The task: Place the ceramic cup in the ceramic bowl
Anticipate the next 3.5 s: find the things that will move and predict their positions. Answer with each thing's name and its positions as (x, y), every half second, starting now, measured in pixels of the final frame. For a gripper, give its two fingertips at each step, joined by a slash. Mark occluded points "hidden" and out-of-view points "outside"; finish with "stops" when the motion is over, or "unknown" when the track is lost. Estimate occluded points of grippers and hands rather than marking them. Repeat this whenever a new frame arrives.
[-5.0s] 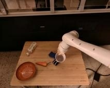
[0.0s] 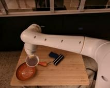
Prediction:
white ceramic cup: (32, 61) (31, 62) (29, 63) (28, 64) (28, 64) (28, 65) (28, 67) (27, 68)
robot's right gripper: (29, 59)/(29, 58) (27, 59)/(26, 59) (25, 61)/(25, 60) (25, 62)/(24, 61) (25, 62)/(24, 61) (25, 62)/(25, 62) (25, 65)/(24, 64) (25, 68)/(22, 64)

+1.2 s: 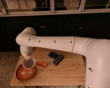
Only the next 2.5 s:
white ceramic cup: (29, 63) (28, 64) (28, 65) (29, 66) (27, 67) (27, 68)
robot's right gripper: (26, 61)/(25, 60) (25, 62)/(25, 61) (25, 62)/(24, 61) (25, 64)/(25, 63) (24, 66)/(24, 65) (26, 69)/(21, 63)

